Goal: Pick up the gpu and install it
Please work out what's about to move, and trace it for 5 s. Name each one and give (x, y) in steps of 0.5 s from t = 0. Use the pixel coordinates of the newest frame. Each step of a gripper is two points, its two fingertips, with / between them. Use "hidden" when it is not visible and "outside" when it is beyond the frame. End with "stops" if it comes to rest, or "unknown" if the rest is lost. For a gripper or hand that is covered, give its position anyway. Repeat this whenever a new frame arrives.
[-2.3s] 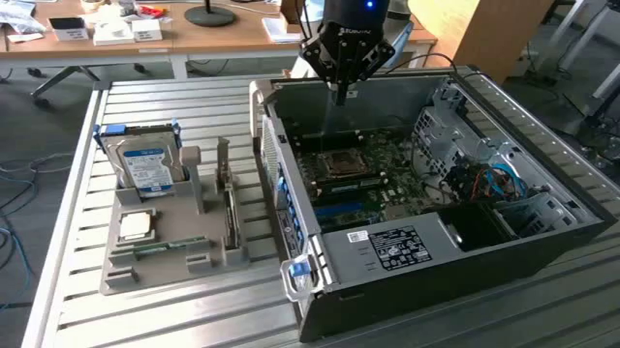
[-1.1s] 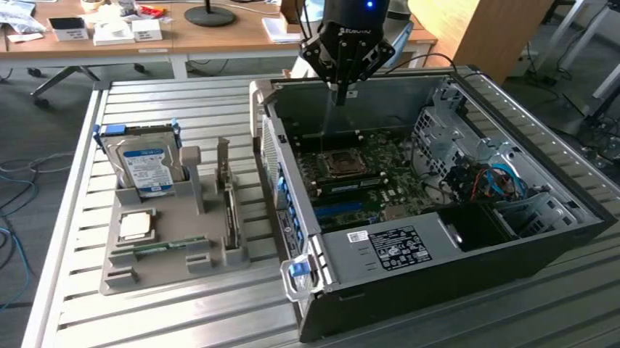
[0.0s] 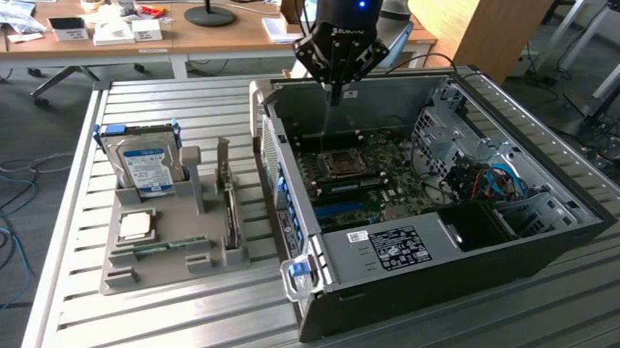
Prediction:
gripper: (332, 102)/(331, 102) (329, 102)/(329, 102) (326, 102)/(326, 102) (323, 103)/(322, 103) (320, 103)/(319, 103) (319, 103)/(319, 103) (319, 103)/(319, 103) (319, 103)/(319, 103) (318, 103)/(317, 103) (313, 104)/(313, 104) (309, 104)/(309, 104)

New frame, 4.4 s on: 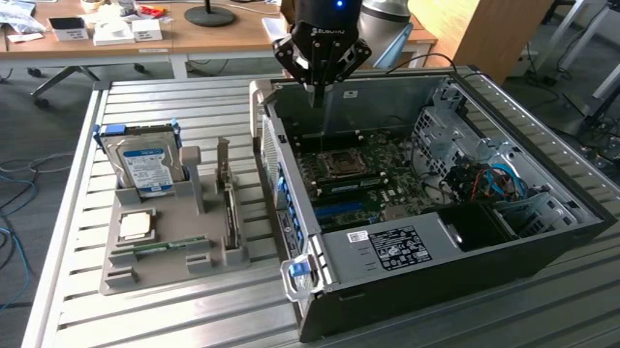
gripper: (314, 104)/(314, 104) (310, 104)/(310, 104) (305, 104)/(305, 104) (299, 105)/(299, 105) (293, 106)/(292, 106) (287, 106)/(287, 106) (282, 107)/(281, 107) (277, 107)/(277, 107) (273, 107)/(272, 107) (268, 108)/(268, 108) (265, 108)/(265, 108)

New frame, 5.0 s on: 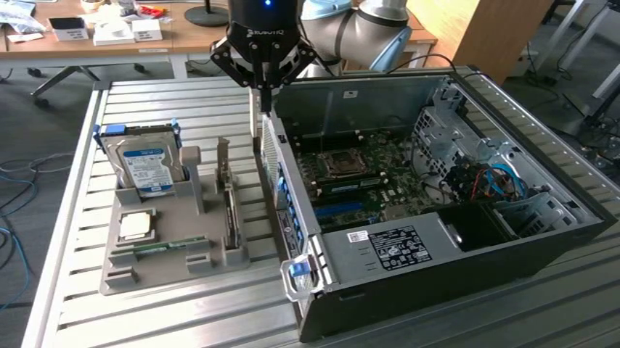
gripper: (265, 108)/(265, 108) (265, 108)/(265, 108) (264, 108)/(264, 108) (260, 109)/(260, 109) (257, 109)/(256, 109) (256, 109)/(255, 109) (255, 109)/(255, 109) (249, 110)/(248, 110) (240, 110)/(239, 110) (231, 111)/(231, 111) (230, 111)/(229, 111)

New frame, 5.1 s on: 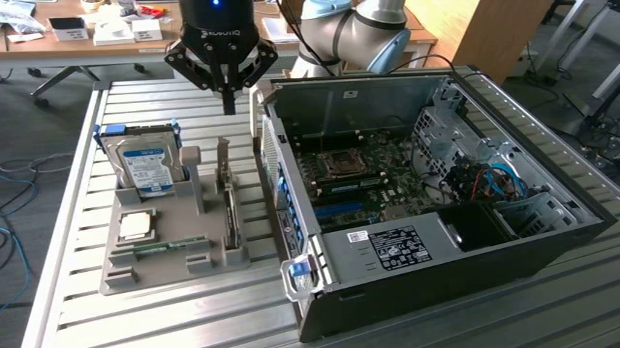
gripper: (230, 111)/(229, 111) (230, 111)/(229, 111) (229, 111)/(229, 111) (224, 112)/(224, 112) (220, 114)/(220, 115) (218, 120)/(217, 120) (217, 127)/(217, 127) (217, 134)/(217, 134) (216, 137)/(216, 137) stops

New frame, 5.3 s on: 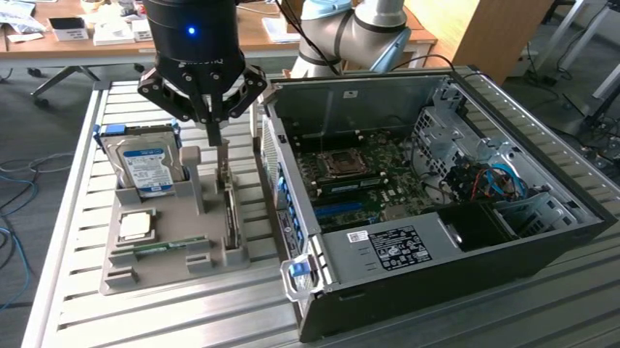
gripper: (216, 142)/(215, 142) (216, 142)/(215, 142) (216, 142)/(215, 142) (224, 141)/(207, 143) (227, 141)/(205, 143) (227, 141)/(205, 143) (227, 142)/(205, 144) (227, 142)/(205, 144) (227, 142)/(205, 144) (227, 143)/(206, 145) (228, 148)/(206, 150)

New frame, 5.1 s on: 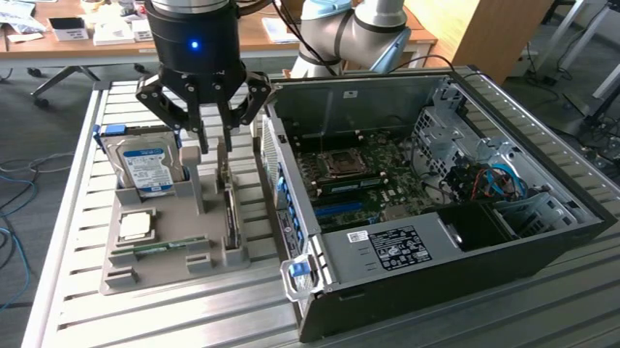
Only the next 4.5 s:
gripper: (228, 148)/(206, 150) (228, 148)/(206, 150) (228, 148)/(206, 150) (231, 148)/(203, 150) (231, 148)/(203, 150) (231, 149)/(204, 151) (232, 153)/(204, 156) (232, 157)/(205, 160) (232, 162)/(206, 164) (233, 167)/(207, 169)

